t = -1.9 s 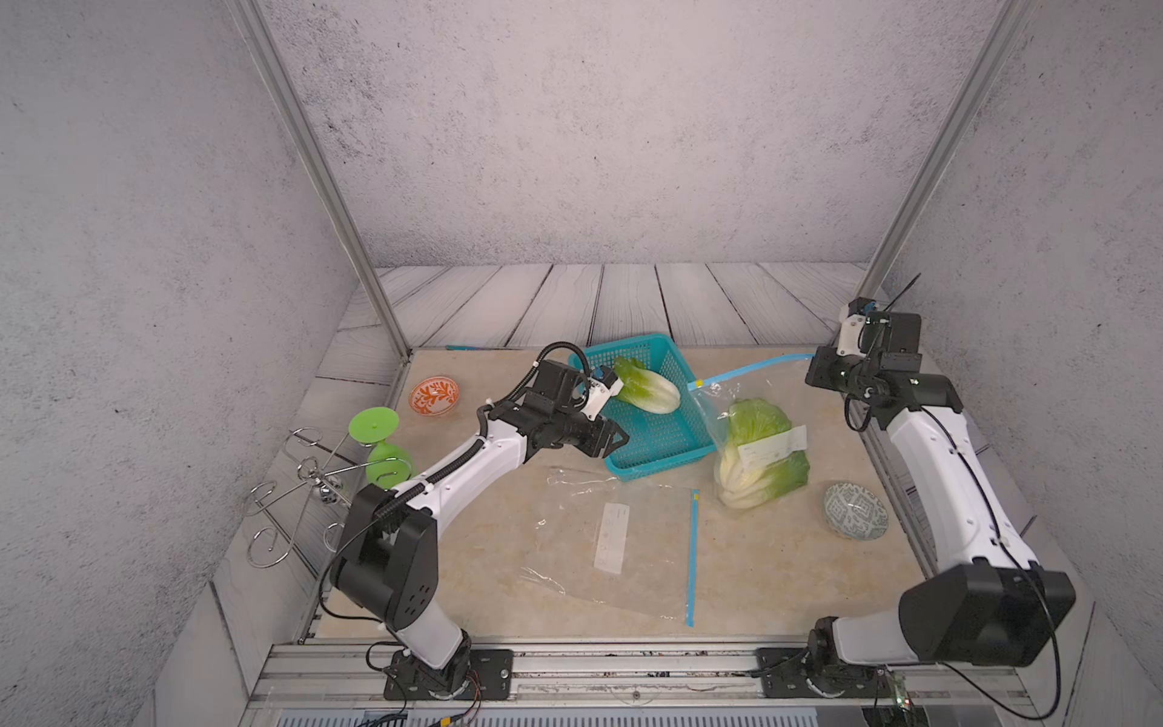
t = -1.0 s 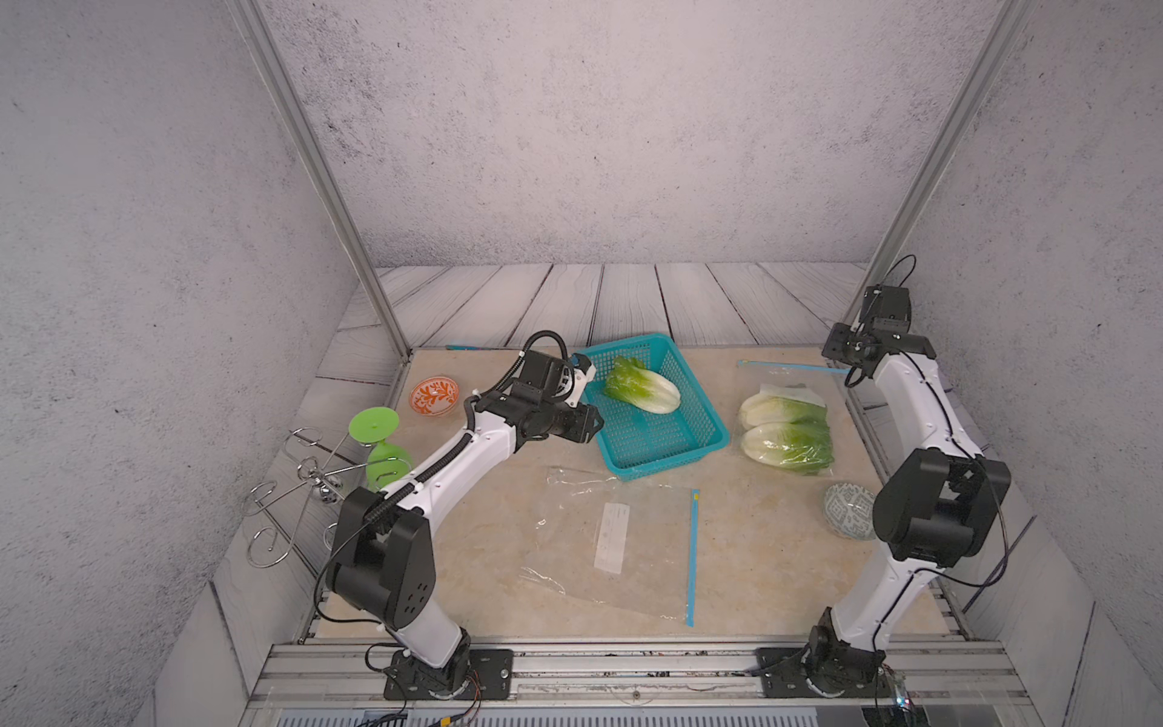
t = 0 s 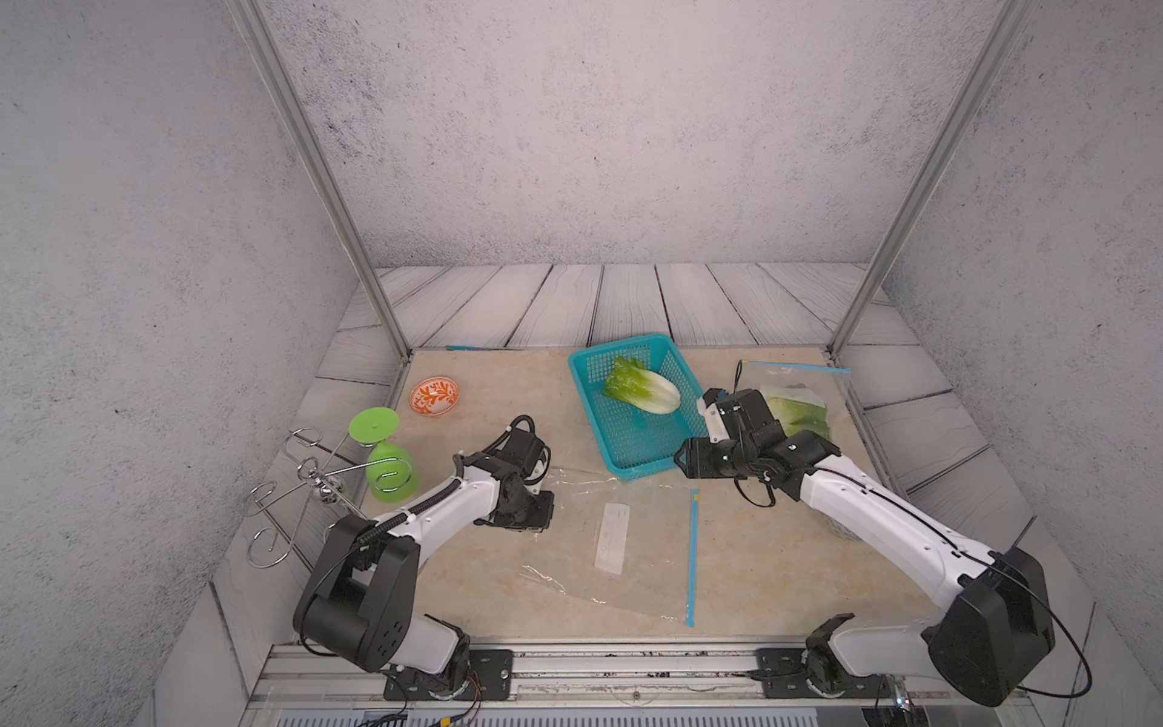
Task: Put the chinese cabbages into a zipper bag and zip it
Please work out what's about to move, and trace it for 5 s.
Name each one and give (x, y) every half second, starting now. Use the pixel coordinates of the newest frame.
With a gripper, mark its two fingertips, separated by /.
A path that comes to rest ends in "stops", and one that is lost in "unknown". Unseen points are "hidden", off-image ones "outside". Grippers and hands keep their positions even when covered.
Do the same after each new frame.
clear zipper bag: (614, 542) (560, 534) (538, 531) (538, 531) (537, 530) (533, 526) (543, 520) (548, 518) (542, 507) (540, 491) (540, 471)
robot's left gripper: (538, 524)/(547, 525) (494, 497)/(495, 497) (479, 479)/(503, 478) (579, 534)/(615, 550) (594, 541)/(619, 553) (606, 545)/(606, 545) (598, 523)/(598, 523) (597, 517)/(597, 517) (560, 483)/(577, 487) (550, 472)/(565, 476) (502, 433)/(502, 433)
robot's right gripper: (676, 458)/(703, 458) (672, 464)/(699, 466) (662, 502)/(688, 505) (668, 514)/(692, 520) (676, 514)/(700, 521) (675, 513)/(699, 519) (657, 509)/(678, 517) (613, 508)/(630, 516) (595, 496)/(595, 497) (580, 461)/(581, 461) (576, 442)/(579, 442)

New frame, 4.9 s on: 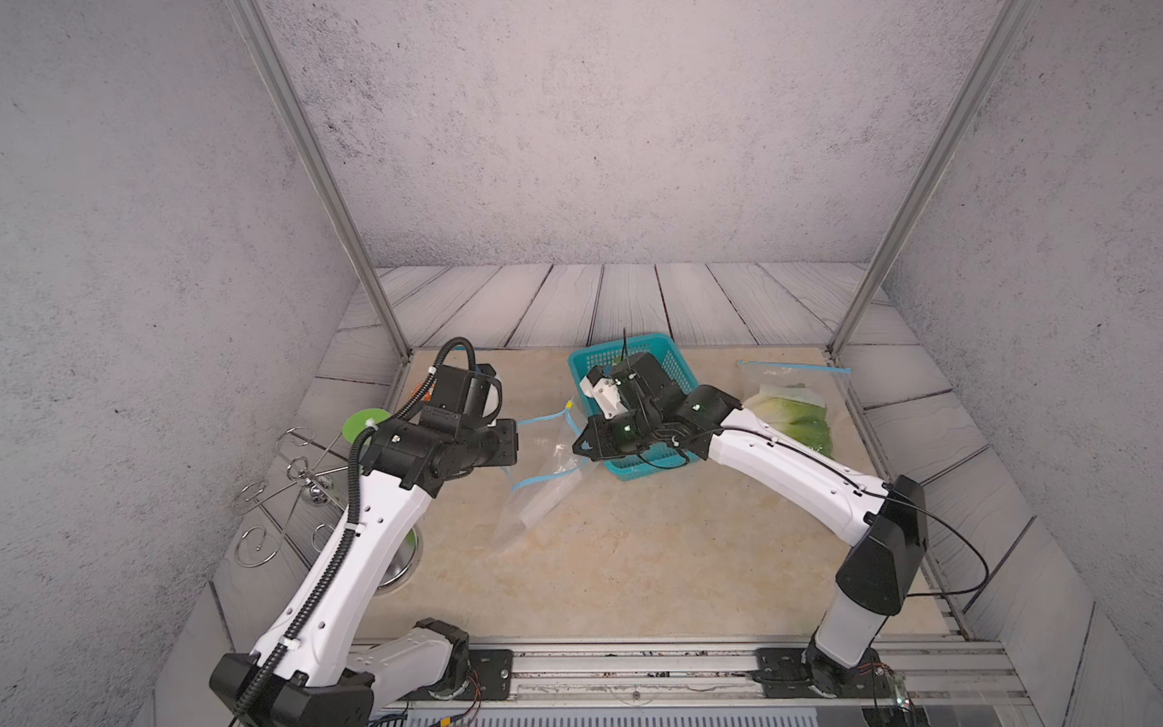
clear zipper bag: (540, 474) (543, 451) (533, 414) (529, 403) (529, 413) (527, 416) (531, 419) (536, 423) (539, 438) (543, 459) (543, 463)
chinese cabbage: hidden (643, 385) (643, 385) (642, 389) (641, 408) (642, 424) (645, 420) (643, 409) (651, 408) (662, 422) (640, 393)
teal plastic basket: (647, 403) (647, 403) (647, 403) (647, 404) (649, 416) (651, 429) stops
robot's left gripper: (507, 441)/(508, 441) (508, 417)/(509, 417) (517, 386)/(518, 386) (517, 379)/(518, 379) (528, 397)/(529, 397) (533, 398)/(534, 399) (543, 404)/(544, 404) (550, 410)/(550, 410) (557, 420)/(557, 420) (577, 451)/(578, 451) (585, 450)/(585, 450)
robot's right gripper: (574, 448)/(577, 448) (578, 427)/(592, 426) (640, 364)/(664, 367) (634, 365)/(660, 365) (634, 400)/(662, 402) (646, 437)/(677, 428) (641, 431)/(667, 422) (645, 427)/(655, 426) (657, 414)/(667, 415) (670, 429)/(680, 432) (657, 397)/(663, 402)

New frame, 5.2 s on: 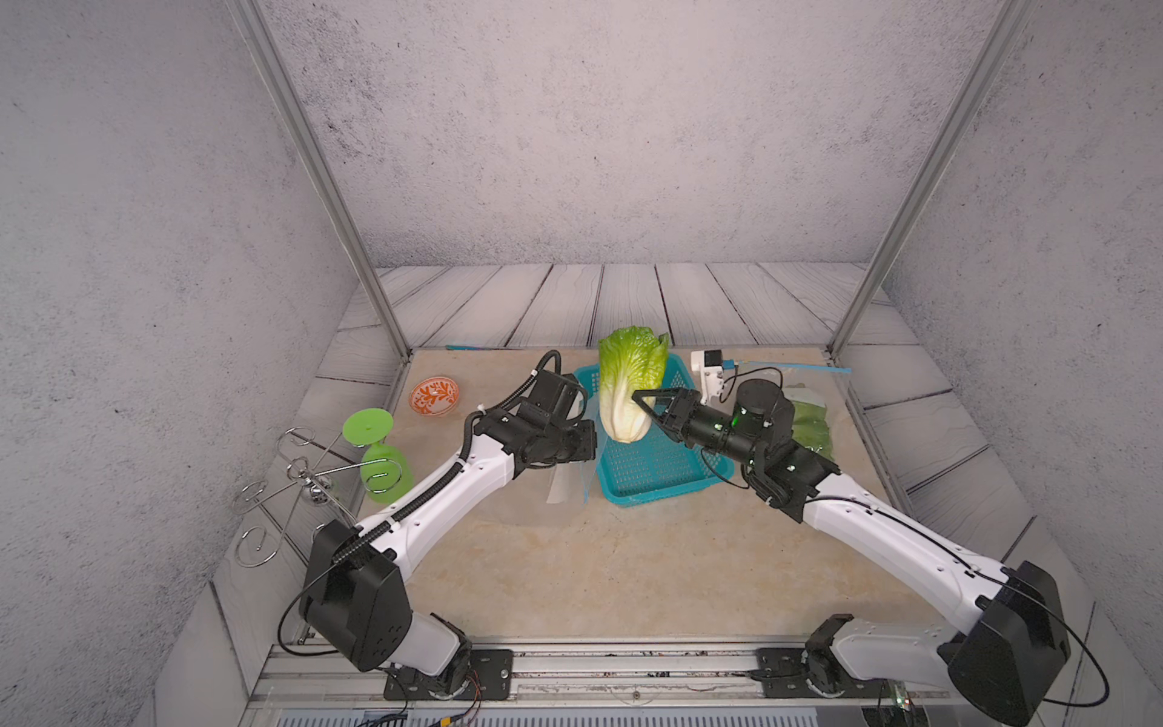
chinese cabbage: (631, 382) (612, 414) (623, 456) (635, 396) (636, 386) (640, 410) (649, 426) (636, 453) stops
robot's left gripper: (592, 445)/(593, 445) (590, 456)/(591, 455) (592, 437)/(593, 437) (601, 436)/(601, 436) (605, 437)/(605, 437) (609, 431)/(610, 431) (596, 452)/(597, 452) (593, 449)/(594, 449) (602, 447)/(603, 447) (573, 422)/(575, 422) (554, 429)/(566, 432)
robot's right gripper: (637, 393)/(641, 399) (617, 428)/(622, 434) (632, 464)/(638, 470) (642, 406)/(646, 414) (632, 400)/(636, 408) (633, 424)/(639, 431) (656, 428)/(665, 436) (651, 430)/(681, 441) (607, 432)/(630, 438) (622, 450)/(623, 450) (613, 455)/(614, 455)

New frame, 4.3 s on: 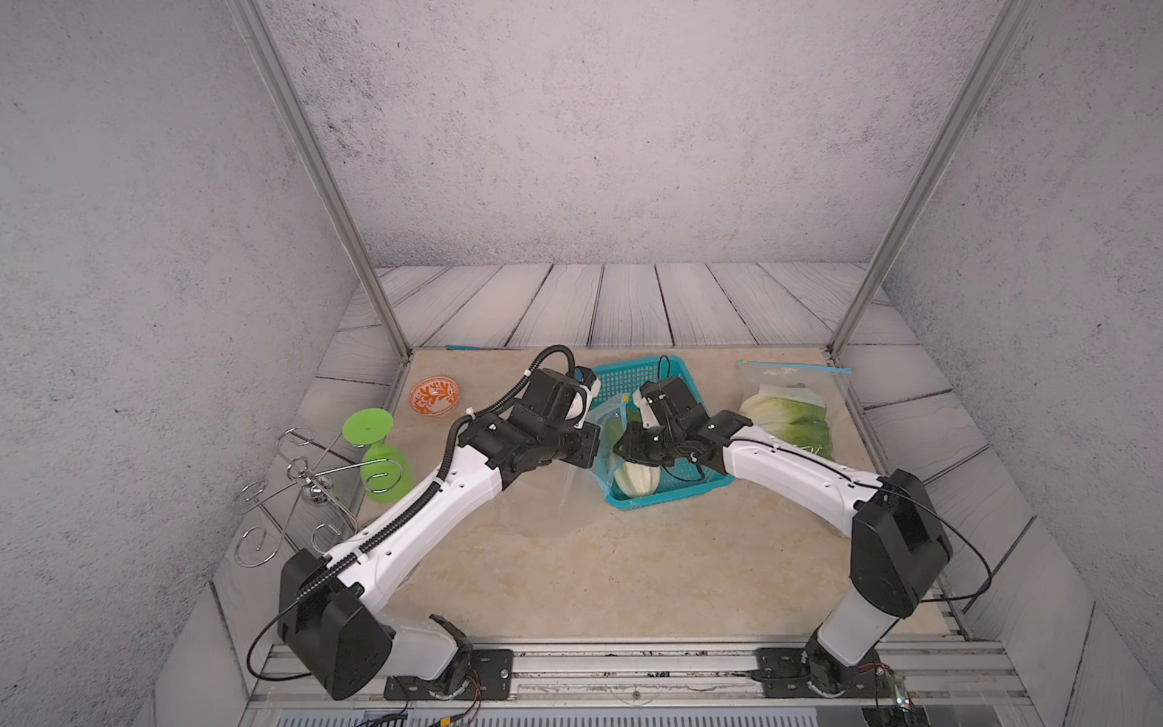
chinese cabbage: (634, 453) (635, 453) (635, 453) (636, 453) (636, 453) (636, 453) (636, 454) (637, 454) (638, 454) (631, 434) (622, 408)
robot's left gripper: (595, 438)/(596, 438) (557, 429)/(565, 431) (560, 435)/(577, 439) (575, 452)/(604, 461) (579, 451)/(594, 456) (557, 436)/(558, 436) (571, 440)/(572, 440) (576, 442)/(576, 442) (578, 441)/(579, 441) (576, 429)/(577, 429) (584, 417)/(585, 417)
robot's right gripper: (615, 448)/(623, 450) (617, 454)/(617, 454) (611, 454)/(611, 454) (603, 447)/(604, 447) (600, 448)/(601, 448) (618, 454)/(622, 455) (612, 426)/(638, 427) (619, 416)/(657, 413) (626, 426)/(642, 426) (653, 389)/(658, 389) (638, 357)/(641, 358)

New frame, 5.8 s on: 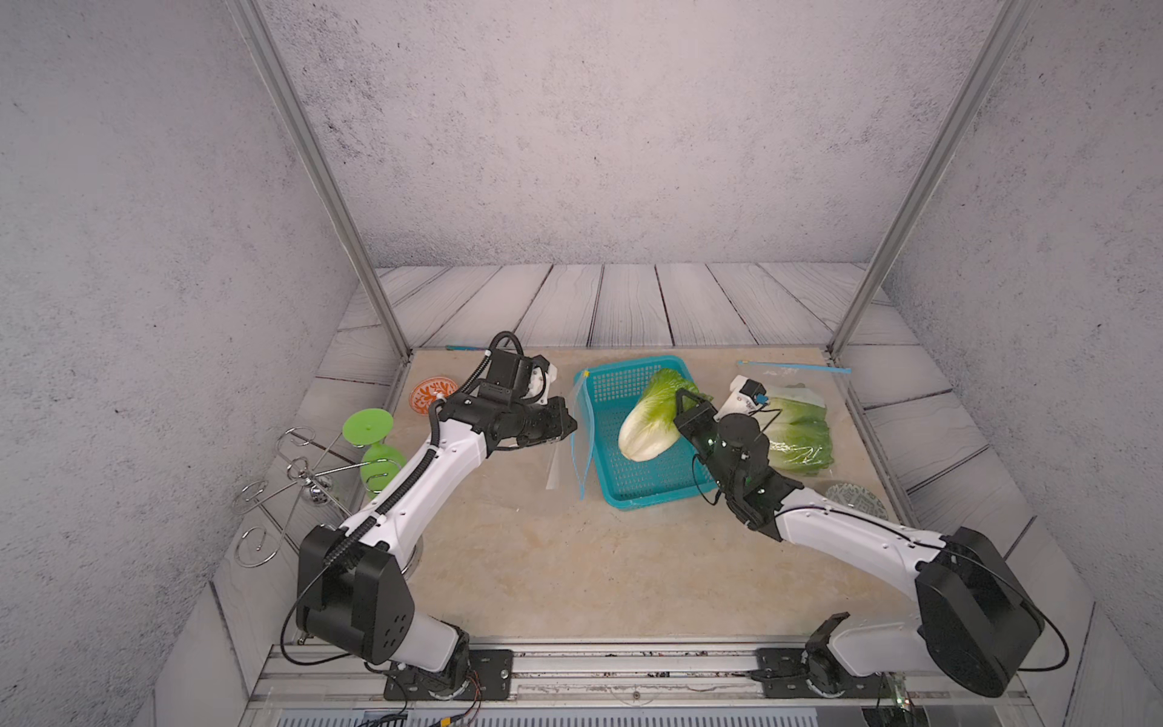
chinese cabbage: (656, 414) (654, 440) (649, 434) (652, 436) (658, 446) (668, 460) (669, 467) (667, 469) (656, 464) (647, 433) (616, 459)
robot's right gripper: (682, 391)/(684, 394) (663, 400)/(687, 418) (681, 463)/(711, 430) (661, 402)/(675, 361) (648, 435)/(665, 407) (675, 463)/(705, 461) (690, 473)/(725, 449) (673, 494)/(685, 460) (670, 473)/(675, 466) (656, 445)/(661, 444) (624, 472)/(628, 474)

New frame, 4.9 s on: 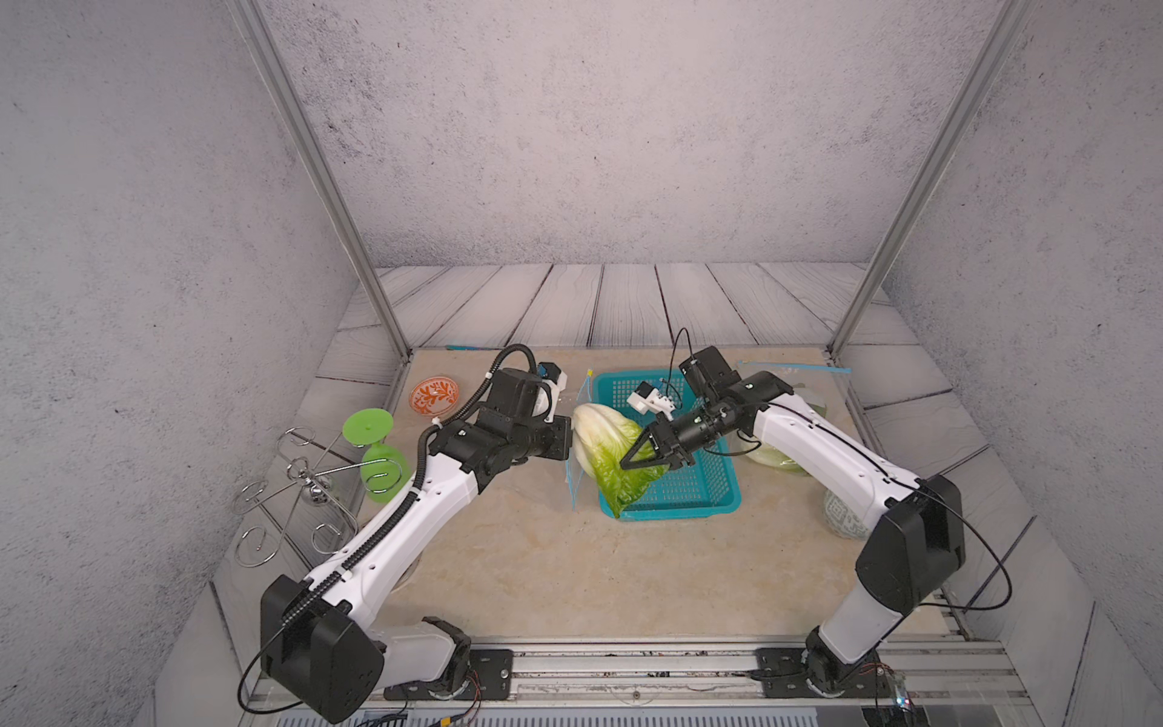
clear zipper bag: (545, 447) (557, 454) (566, 446) (559, 451) (555, 462) (586, 417) (580, 415) (583, 430) (575, 438) (571, 445) (565, 443)
chinese cabbage: (616, 456) (619, 474) (620, 470) (618, 474) (625, 498) (625, 471) (616, 452) (610, 449) (582, 449) (568, 456) (565, 454)
robot's left gripper: (574, 432)/(575, 432) (598, 440)/(599, 440) (591, 458)/(592, 459) (592, 462)/(593, 463) (594, 457)/(595, 457) (597, 478)/(598, 478) (613, 477)/(614, 478) (599, 433)/(600, 433) (594, 427)/(595, 426) (594, 426)/(595, 426) (568, 419)/(568, 419)
robot's right gripper: (622, 467)/(626, 470) (625, 489)/(630, 490) (626, 474)/(630, 478) (618, 483)/(623, 484) (632, 510)/(637, 508) (623, 472)/(626, 475) (614, 448)/(618, 452) (611, 432)/(632, 446) (653, 435)/(669, 439) (623, 444)/(643, 448) (591, 435)/(591, 435)

